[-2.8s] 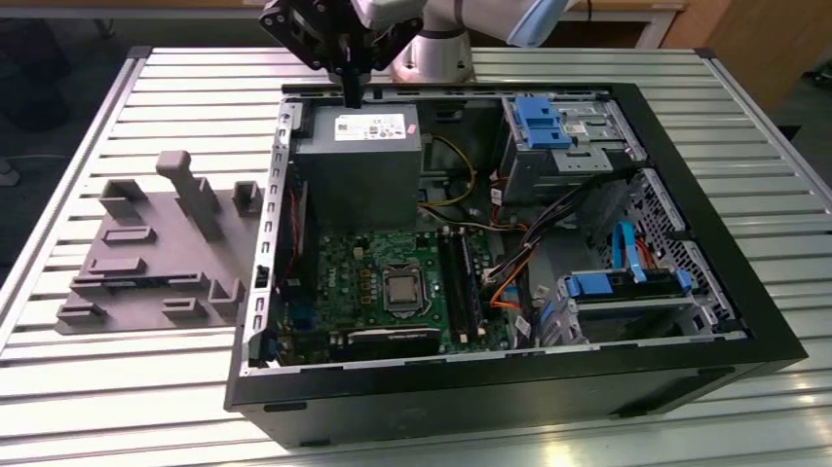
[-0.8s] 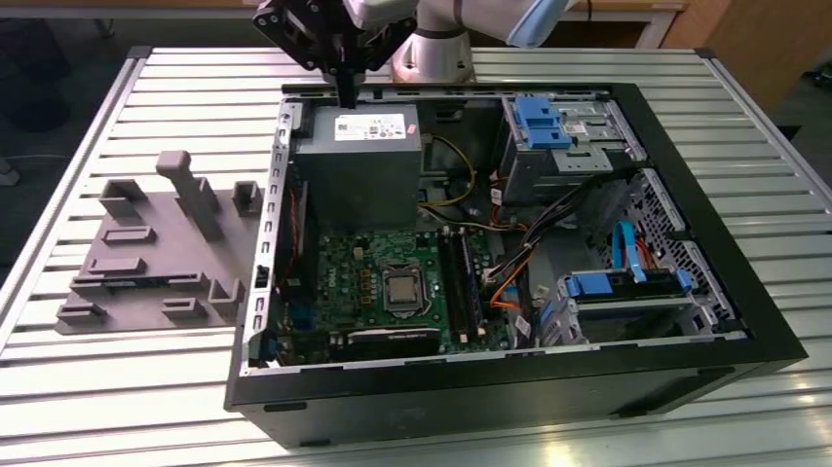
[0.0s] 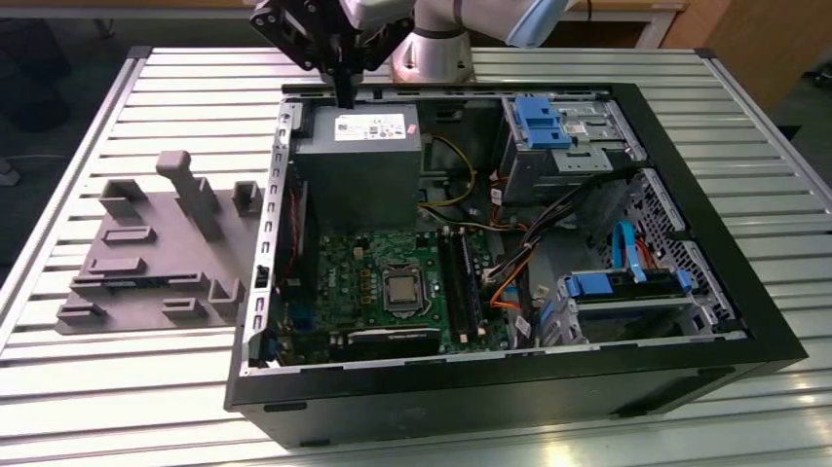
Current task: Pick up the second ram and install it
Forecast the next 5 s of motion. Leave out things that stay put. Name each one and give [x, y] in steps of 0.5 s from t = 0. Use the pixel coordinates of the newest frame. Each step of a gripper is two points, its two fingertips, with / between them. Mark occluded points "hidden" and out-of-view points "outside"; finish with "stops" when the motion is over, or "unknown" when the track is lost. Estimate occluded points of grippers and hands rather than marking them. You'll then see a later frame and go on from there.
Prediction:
gripper: [349, 110]/[349, 110] [348, 110]/[347, 110] [347, 110]/[346, 110] [346, 110]/[345, 110] [343, 110]/[342, 110] [340, 110]/[339, 110] [336, 110]/[335, 110] [332, 110]/[332, 110] [329, 110]/[328, 110] stops

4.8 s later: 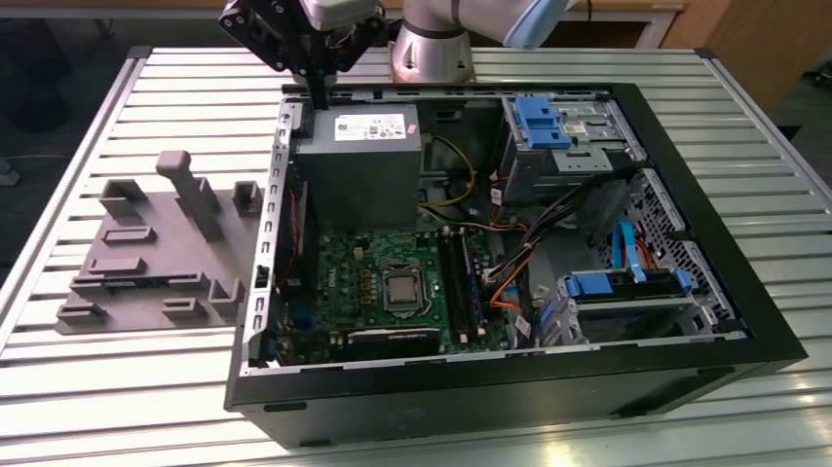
gripper: [325, 111]/[324, 111] [322, 111]/[321, 111] [319, 111]/[319, 111] [316, 111]/[316, 111] [313, 111]/[313, 111] [311, 111]/[310, 111] [308, 111]/[307, 111] [305, 112]/[304, 112] [302, 112]/[301, 112] stops

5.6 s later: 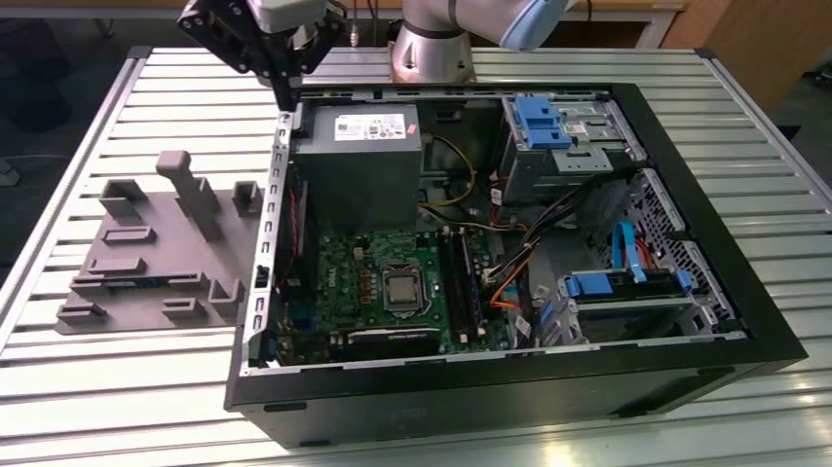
gripper: [292, 113]/[292, 113] [290, 113]/[290, 113] [288, 113]/[287, 113] [285, 113]/[284, 113] [282, 113]/[281, 113] [278, 113]/[278, 113] [275, 114]/[275, 114] [272, 114]/[272, 114] [270, 114]/[269, 114] stops

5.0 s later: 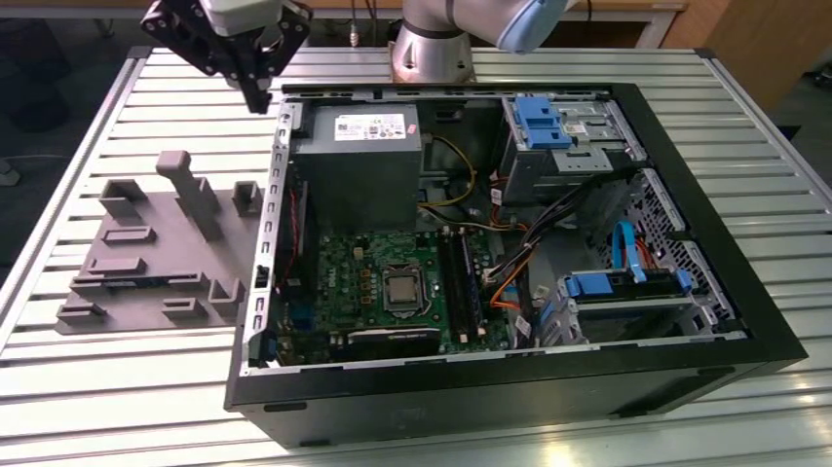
gripper: [264, 115]/[263, 115] [261, 115]/[260, 115] [258, 115]/[257, 115] [255, 115]/[255, 115] [253, 115]/[252, 115] [250, 116]/[249, 116] [246, 116]/[246, 116] [236, 116]/[236, 116] [222, 119]/[222, 119] [208, 124]/[208, 124] [192, 129]/[191, 129]

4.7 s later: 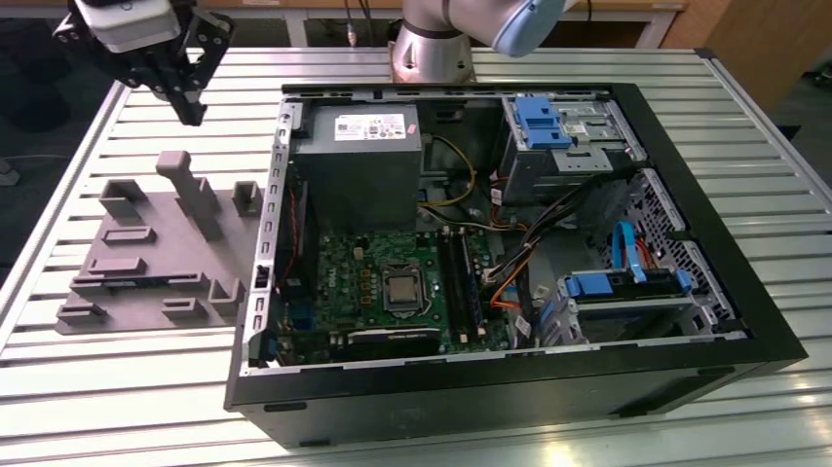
gripper: [202, 126]/[201, 126] [187, 130]/[186, 130] [184, 131]/[184, 131] [183, 131]/[182, 131] [168, 131]/[168, 131] [149, 132]/[148, 132] [141, 132]/[141, 132] [141, 132]/[141, 132] [127, 132]/[126, 132] [107, 138]/[106, 138] [95, 147]/[95, 147]

